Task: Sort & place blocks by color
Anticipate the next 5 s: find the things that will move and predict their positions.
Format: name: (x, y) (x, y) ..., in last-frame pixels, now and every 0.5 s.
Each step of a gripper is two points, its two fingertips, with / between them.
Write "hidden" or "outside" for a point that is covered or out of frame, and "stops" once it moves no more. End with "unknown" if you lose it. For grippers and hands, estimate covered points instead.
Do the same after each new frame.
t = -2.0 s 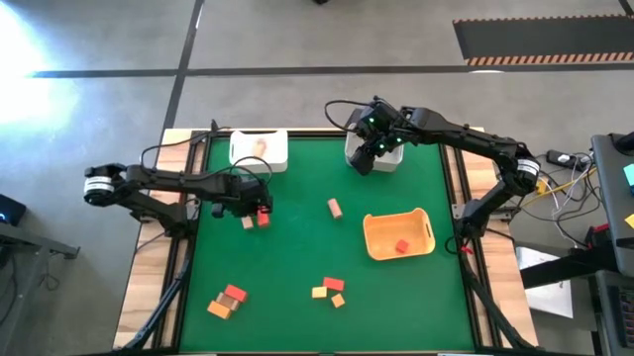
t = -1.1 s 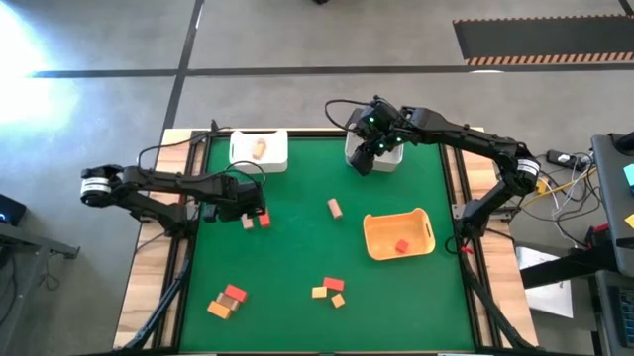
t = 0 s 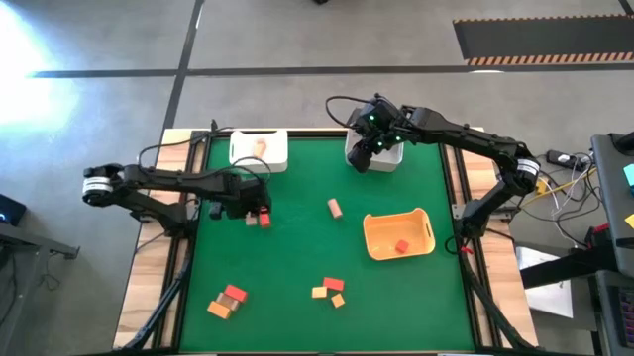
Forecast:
small wooden block: (251, 219) hidden hidden hidden (278, 155) stops
robot's left gripper: (249, 215)/(255, 215) (254, 154)/(260, 154) (262, 150)/(268, 150) (260, 145)/(271, 146) (263, 202)/(274, 202) (233, 290)/(242, 298) (229, 287)/(230, 287) (236, 264)/(236, 264) (243, 271)/(244, 275) (237, 278)/(237, 294) (237, 275)/(238, 290)
robot's right gripper: (349, 155)/(355, 148) (348, 153)/(353, 147) (348, 150)/(354, 145) (347, 149)/(353, 144) (338, 132)/(343, 125) stops

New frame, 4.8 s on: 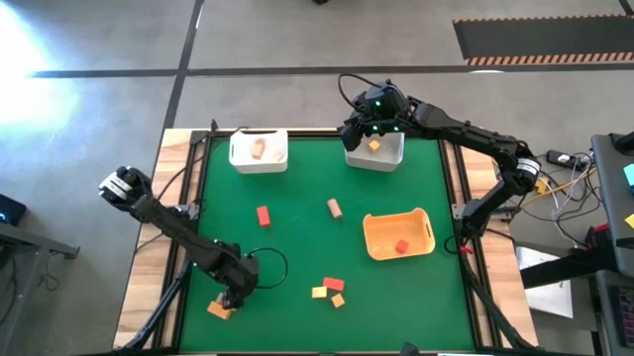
red rectangular block: hidden hidden (261, 234) (279, 196) (291, 182) (297, 180) (303, 181) (350, 201) (386, 224) (382, 238) (382, 241)
robot's left gripper: (237, 275)/(238, 292) (239, 275)/(240, 283) (256, 245)/(258, 252) (284, 194)/(286, 202) (297, 181)/(299, 189) (308, 180)/(309, 188) (308, 179)/(310, 190) (298, 183)/(302, 197) (294, 186)/(299, 199) (294, 186)/(299, 200) (292, 180)/(297, 194)
robot's right gripper: (339, 129)/(344, 124) (339, 129)/(344, 123) (333, 135)/(338, 128) (311, 173)/(311, 164) (307, 176)/(307, 163) (301, 182)/(299, 169) (300, 182)/(298, 175) (336, 197)/(337, 192) (384, 229)/(386, 223) (376, 233)/(380, 224) (353, 213)/(360, 206)

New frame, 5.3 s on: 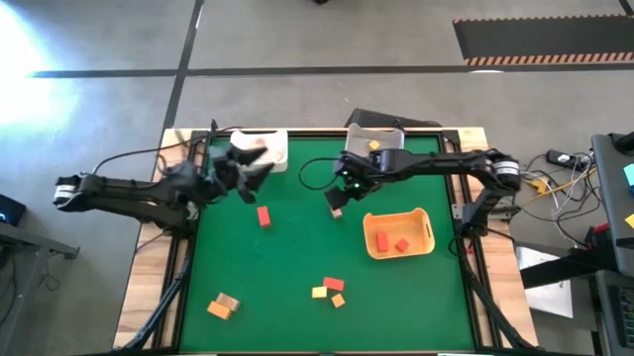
long wooden block: (335, 208) (335, 208) (336, 207) (336, 206) (336, 205) (284, 174) (280, 175) (278, 176) (278, 177) hidden (272, 146)
robot's left gripper: (268, 149)/(275, 162) (251, 139)/(257, 153) (259, 143)/(266, 156) (262, 145)/(270, 158) (263, 147)/(272, 160) (279, 157)/(285, 172) (294, 164)/(297, 178) (294, 167)/(295, 172) (293, 164)/(294, 169) (267, 145)/(272, 145) (273, 135)/(278, 135)
robot's right gripper: (333, 202)/(345, 197) (328, 208)/(340, 202) (330, 209)/(341, 203) (333, 211)/(339, 207) (320, 199)/(324, 196) (288, 180)/(290, 174) (281, 189)/(282, 183) (280, 185)/(281, 179) (285, 183)/(288, 170) (330, 150)/(338, 136) (336, 143)/(344, 129)

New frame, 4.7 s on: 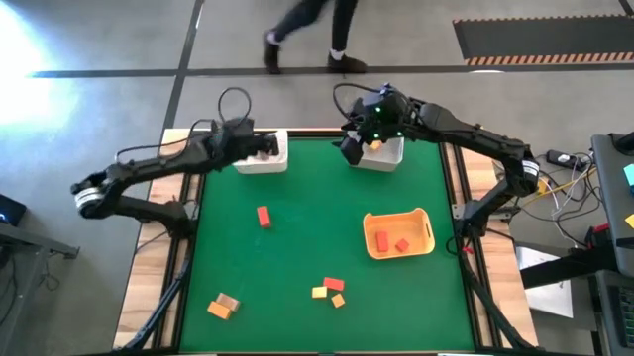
robot's left gripper: (269, 136)/(273, 137) (276, 135)/(280, 136) (276, 131)/(287, 132) (299, 163)/(305, 164) (306, 195)/(311, 202) (312, 214)/(315, 225) (302, 229)/(305, 240) (307, 251)/(309, 263) (278, 229)/(281, 240) (278, 208)/(280, 219) (294, 248)/(293, 260)
robot's right gripper: (334, 143)/(342, 130) (338, 144)/(345, 130) (335, 148)/(341, 134) (320, 148)/(322, 134) (317, 150)/(319, 138) (332, 168)/(335, 160) (347, 218)/(347, 210) (348, 269)/(346, 262) (347, 242)/(348, 239) (339, 195)/(339, 195) (338, 221)/(338, 221)

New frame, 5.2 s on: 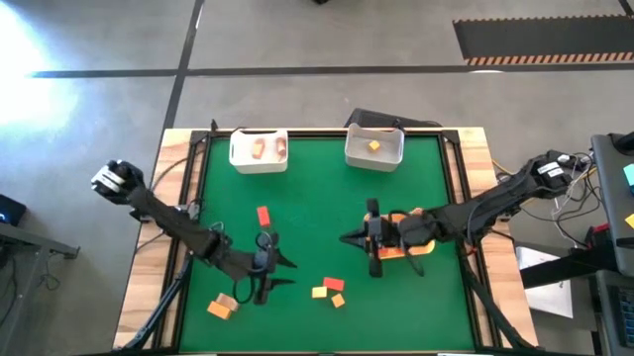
yellow-orange block: (319, 292) (319, 292) (319, 292) (322, 293) (322, 285) (323, 272) (320, 258) (314, 245) (311, 237) stops
red rectangular block: (334, 284) (334, 284) (334, 284) (335, 284) (327, 274) (329, 263) (331, 256) (332, 252) stops
robot's left gripper: (297, 269)/(296, 281) (306, 276)/(305, 292) (317, 270)/(315, 290) (326, 280)/(325, 299) (320, 276)/(321, 290) (323, 271)/(324, 281) (324, 255)/(326, 264) (318, 239)/(320, 248) (308, 233)/(309, 242) stops
robot's right gripper: (340, 238)/(340, 238) (334, 250)/(334, 250) (330, 251)/(330, 251) (331, 251)/(331, 251) (331, 251)/(331, 251) (331, 251)/(331, 251) (342, 252)/(342, 252) (342, 257)/(342, 257) (339, 253)/(339, 250) (335, 252)/(337, 234) (332, 245)/(335, 225)

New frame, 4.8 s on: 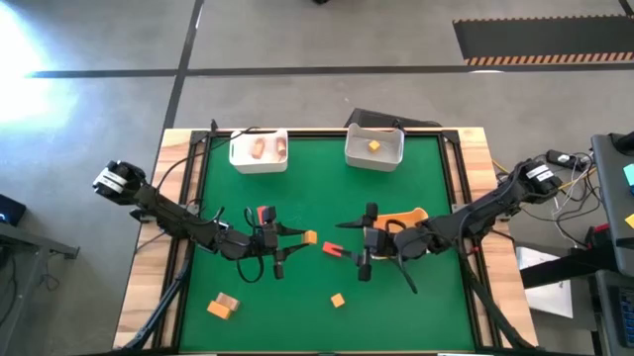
yellow-orange block: (309, 237) (310, 236) (310, 235) (311, 236) (312, 237) hidden hidden (358, 138) stops
robot's left gripper: (307, 234)/(308, 242) (307, 233)/(308, 242) (308, 232)/(309, 240) (308, 231)/(309, 240) (306, 221)/(309, 243) (288, 175)/(296, 194) (271, 157)/(283, 172) (264, 142)/(279, 156) (257, 126)/(274, 139) (265, 145)/(280, 156) (263, 180)/(279, 185)
robot's right gripper: (333, 248)/(336, 227) (329, 242)/(331, 221) (312, 242)/(314, 222) (306, 236)/(307, 228) (316, 223)/(317, 215) (360, 138)/(365, 134) (365, 137)/(370, 134) (366, 136)/(372, 131) (368, 129)/(377, 121) (357, 141)/(362, 135) (346, 167)/(349, 160)

